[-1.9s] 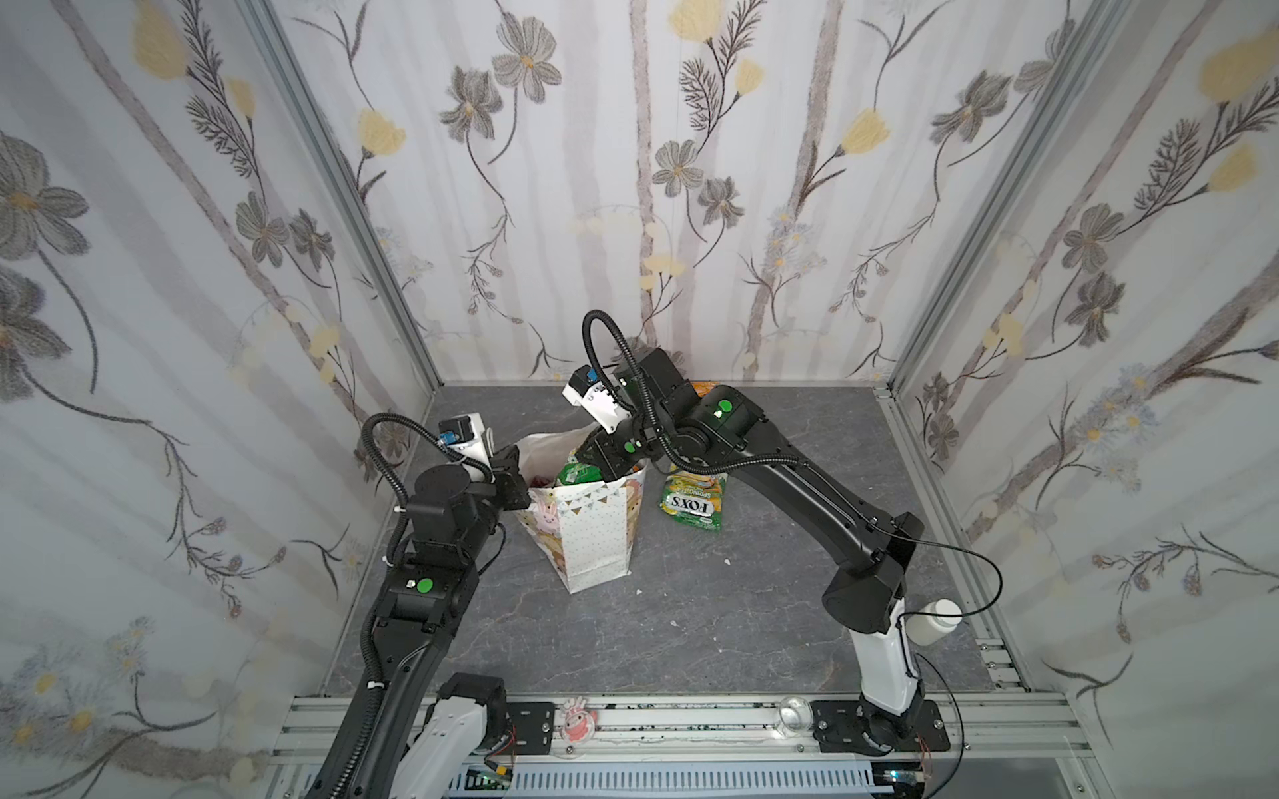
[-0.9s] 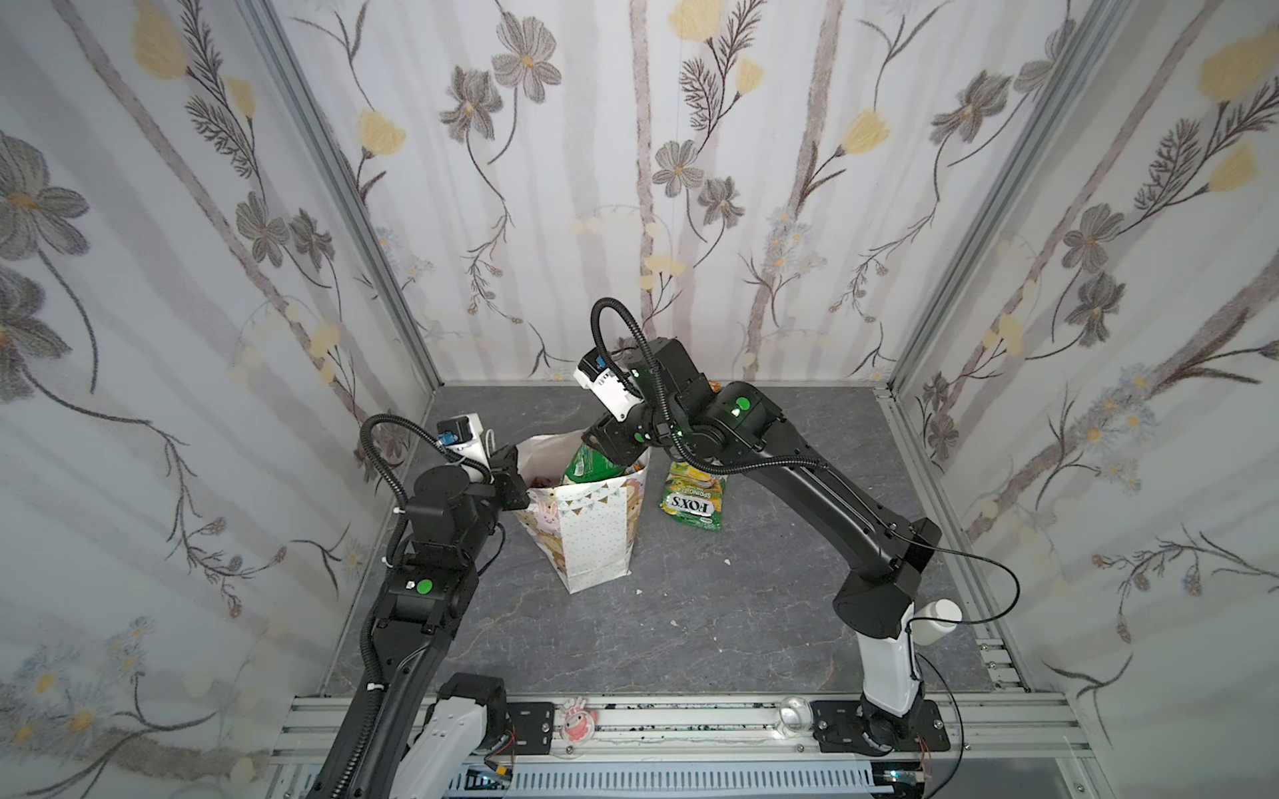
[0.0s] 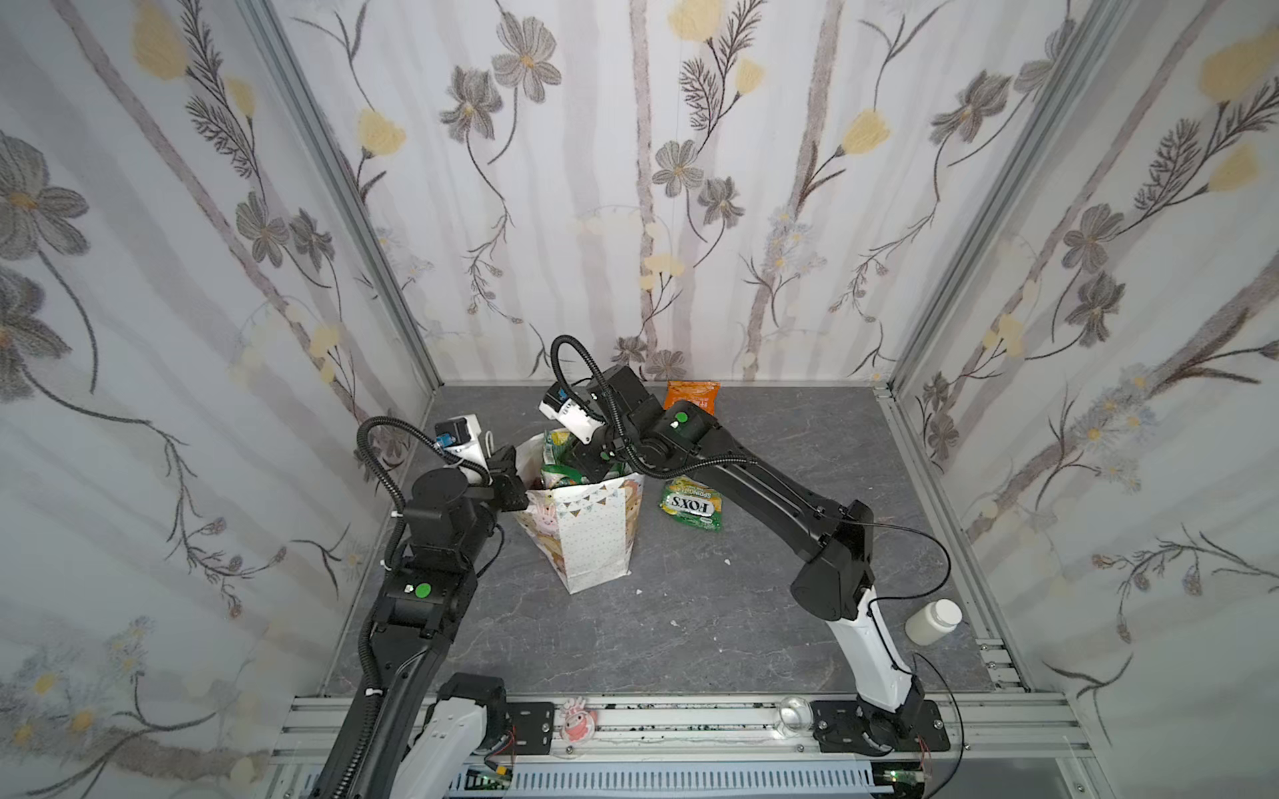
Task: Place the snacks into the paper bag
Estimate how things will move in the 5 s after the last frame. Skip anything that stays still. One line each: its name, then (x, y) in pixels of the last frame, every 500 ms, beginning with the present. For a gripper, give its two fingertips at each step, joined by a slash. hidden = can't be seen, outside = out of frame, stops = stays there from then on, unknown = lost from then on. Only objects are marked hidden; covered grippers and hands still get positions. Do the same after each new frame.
robot's right gripper: (561, 460)/(568, 452) (547, 444)/(554, 436) (547, 469)/(555, 459) (541, 461)/(552, 448) (577, 401)/(594, 386) (689, 470)/(711, 458) (720, 502)/(745, 499) (706, 522)/(734, 516) (702, 524)/(729, 519) (703, 514)/(730, 511) (703, 507)/(726, 505)

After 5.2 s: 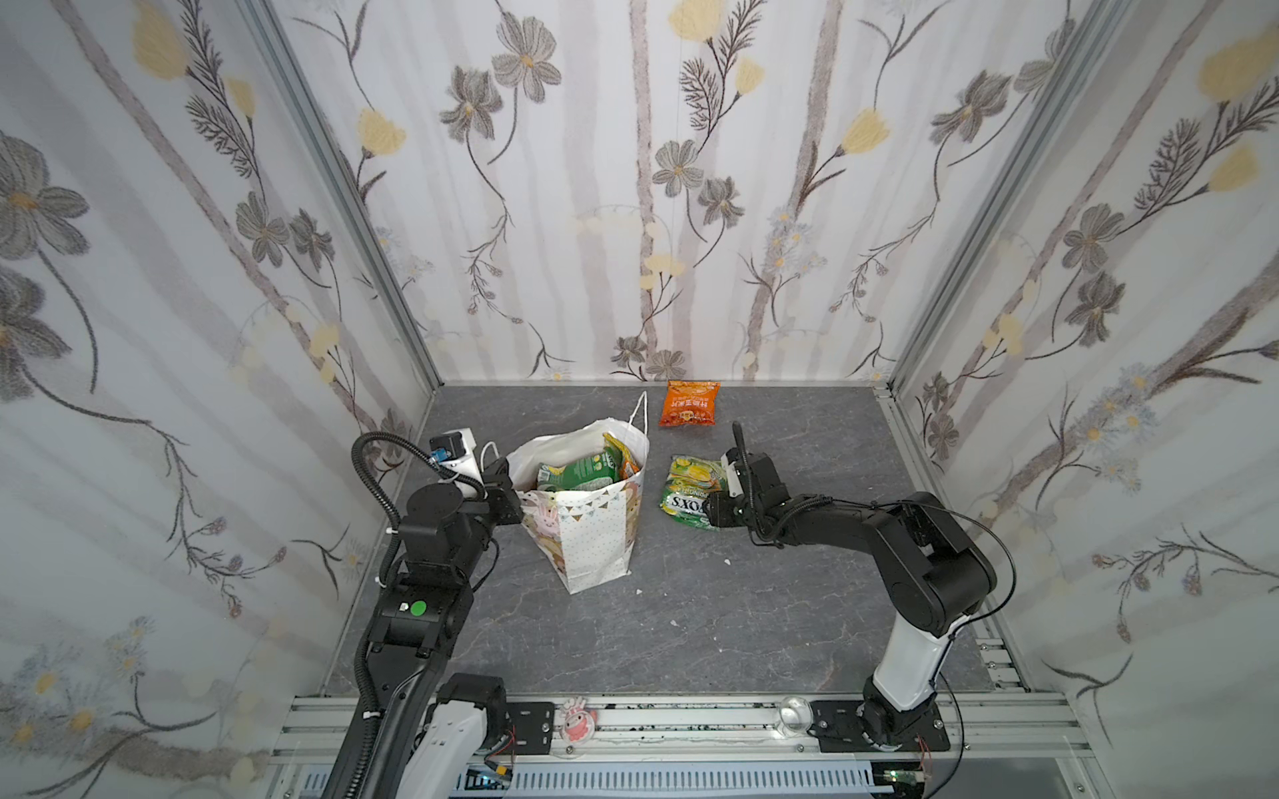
yellow-green Fox's candy packet: (693, 491) (695, 489) (697, 489) (715, 508) (723, 517) (722, 517) (721, 517) (724, 514) (727, 492) (716, 461) (691, 453)
robot's right gripper: (704, 506)/(725, 506) (714, 502)/(718, 502) (715, 495)/(716, 495) (721, 468)/(722, 468) (727, 451)/(740, 450) (737, 532)/(765, 530) (727, 541)/(753, 539) (737, 531)/(738, 531) (736, 503)/(736, 503) (726, 462)/(727, 461) (704, 457)/(704, 457)

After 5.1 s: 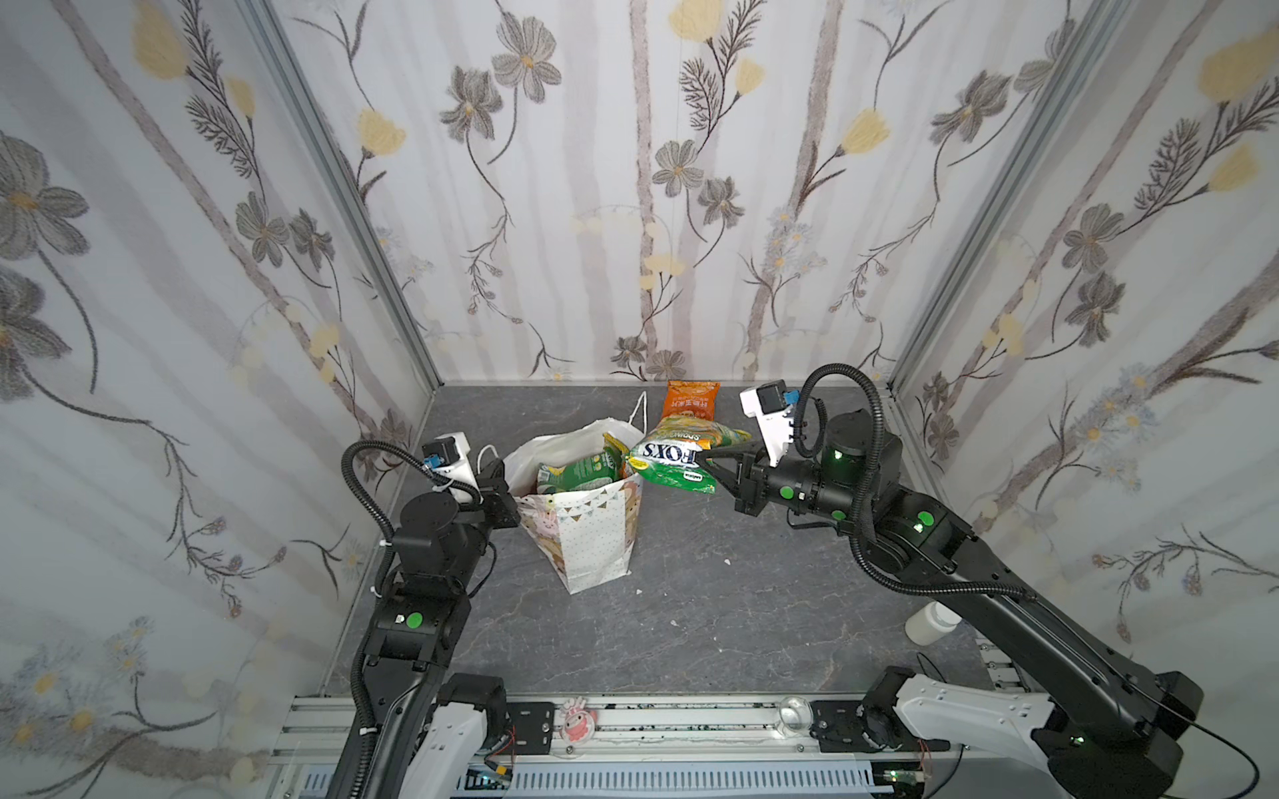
yellow-green Fox's candy packet: (683, 453) (633, 453) (585, 454) (584, 455) (592, 459) (592, 458) (589, 455) (588, 455) (591, 448) (585, 439) (588, 421)
robot's right gripper: (696, 458)/(696, 457) (633, 467)/(634, 467) (594, 446)/(594, 445) (591, 437)/(591, 437) (583, 439)/(596, 423) (585, 426)/(607, 406) (595, 454)/(621, 437) (604, 459)/(622, 447) (601, 432)/(601, 431) (606, 429)/(606, 428) (608, 439)/(608, 438)

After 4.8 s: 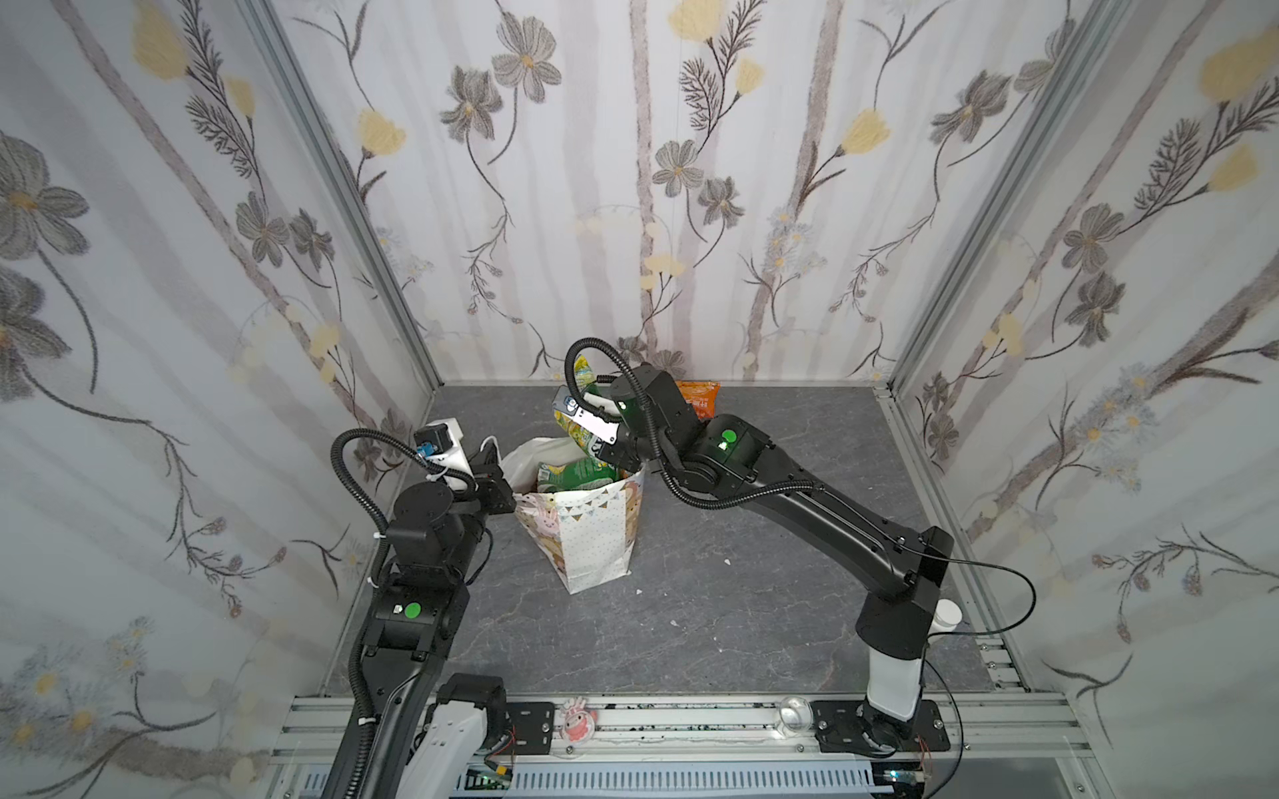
yellow-green Fox's candy packet: (589, 413) (585, 433) (580, 448) (581, 462) (585, 463) stops
robot's right gripper: (600, 415)/(600, 415) (610, 432)/(610, 432) (599, 445)/(599, 445) (584, 465)/(587, 434) (570, 420)/(574, 414) (571, 435)/(572, 435) (567, 449)/(569, 446) (566, 474)/(569, 466) (557, 406)/(567, 387) (660, 413)/(682, 392) (734, 401)/(764, 393)

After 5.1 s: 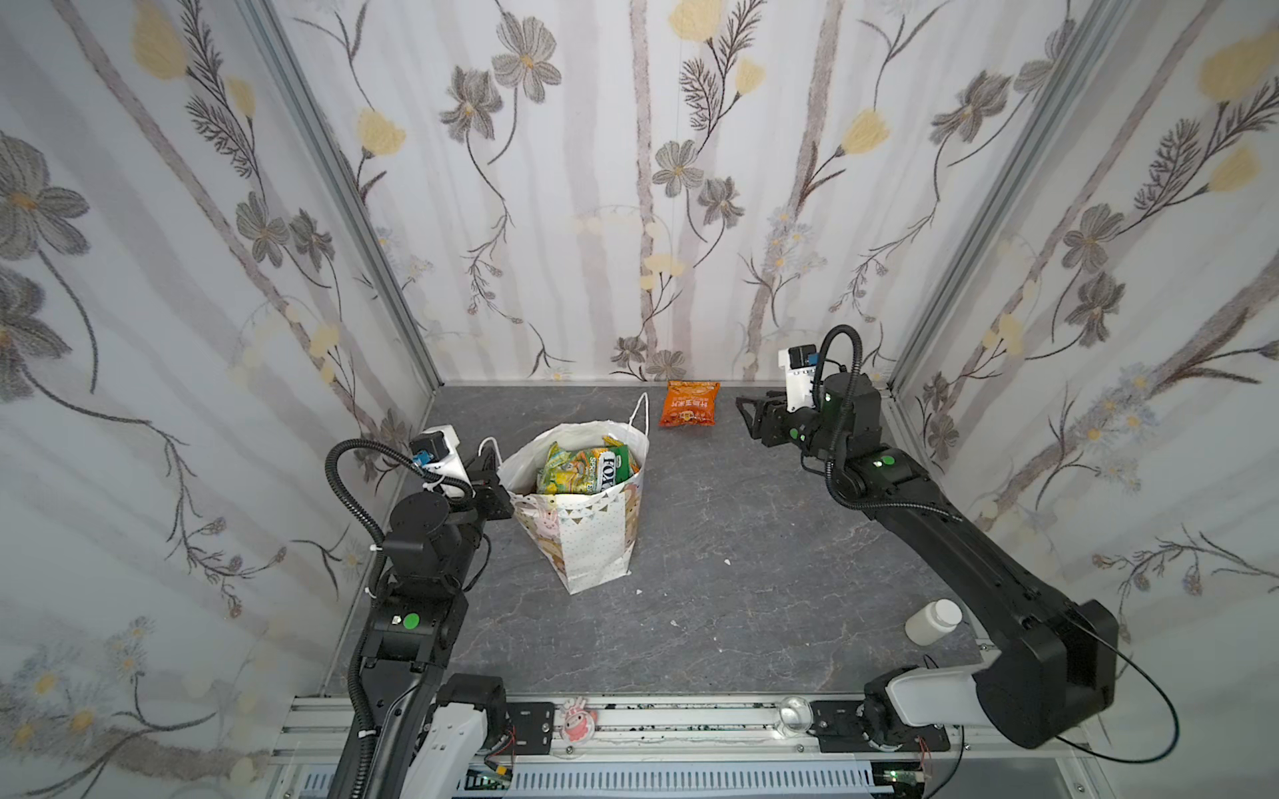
orange snack packet: (690, 403) (690, 403) (690, 403) (690, 403) (690, 403) (690, 400) (696, 393) (708, 375) (704, 364) (648, 380) (600, 425)
robot's right gripper: (736, 401)/(763, 396) (724, 401)/(747, 407) (717, 410)/(735, 419) (706, 413)/(724, 422) (697, 410)/(712, 419) (699, 414)/(699, 414) (707, 411)/(708, 411) (722, 395)/(722, 396) (726, 385)/(727, 385) (674, 400)/(675, 400) (629, 436)/(630, 435)

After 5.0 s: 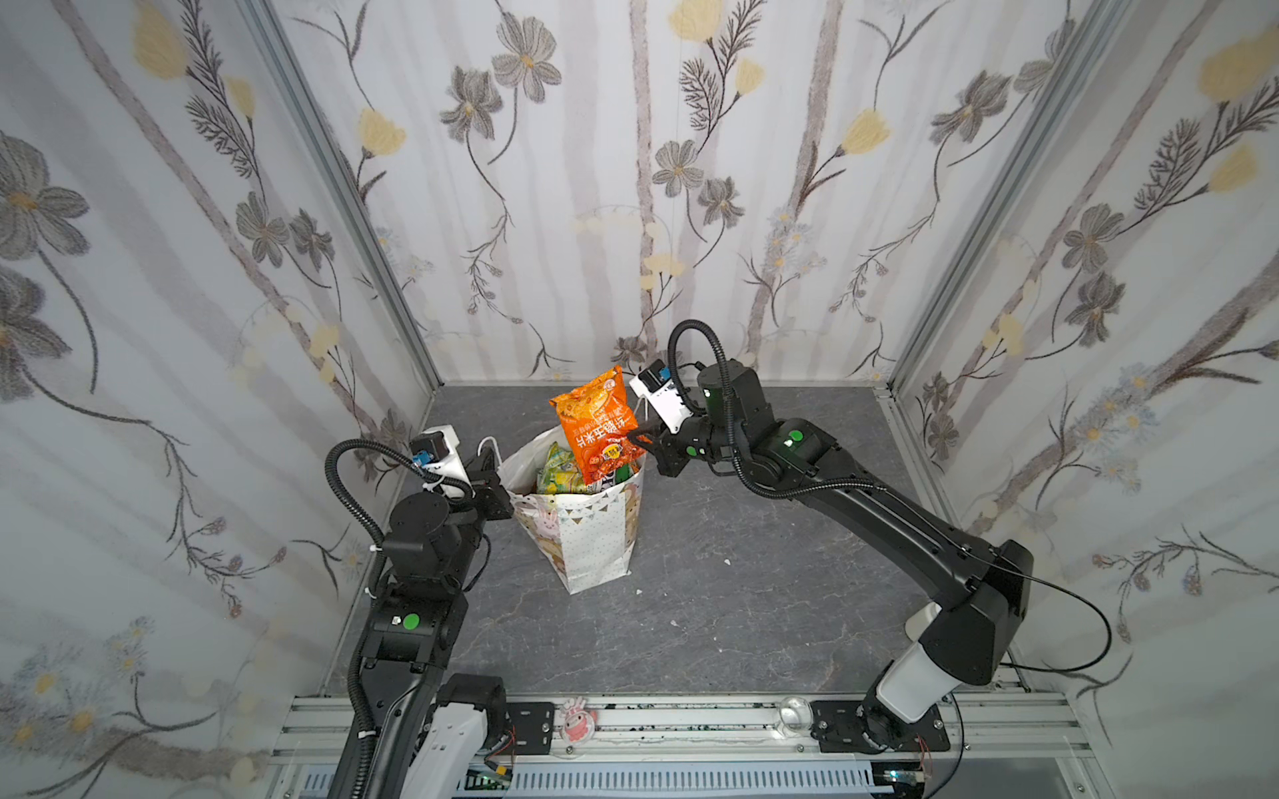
white patterned paper bag: (578, 501) (578, 501) (578, 501) (578, 501) (578, 501) (578, 501) (578, 501) (578, 501) (603, 489) (665, 483) (704, 482)
yellow-green Fox's candy packet: (588, 469) (588, 469) (588, 469) (588, 469) (588, 469) (588, 469) (588, 469) (588, 469) (612, 452) (676, 451) (715, 455)
orange snack packet: (600, 425) (583, 455) (586, 459) (586, 461) (583, 464) (581, 466) (579, 467) (578, 467) (600, 450) (668, 447) (711, 451)
robot's left gripper: (488, 451)/(490, 451) (488, 451)/(490, 451) (488, 451)/(490, 451) (487, 451)/(489, 451) (486, 451)/(488, 451) (487, 451)/(489, 451) (489, 449)/(491, 449) (493, 447)/(495, 447) (523, 422)/(525, 422) (606, 413)/(608, 413) (573, 395)/(628, 399)
robot's right gripper: (629, 436)/(630, 435) (605, 455)/(620, 432) (579, 414)/(581, 412) (587, 434)/(587, 433) (574, 458)/(577, 453) (587, 392)/(612, 369) (639, 416)/(675, 397) (628, 414)/(641, 407) (656, 396)/(657, 396) (736, 405)/(736, 404) (754, 405)/(788, 397)

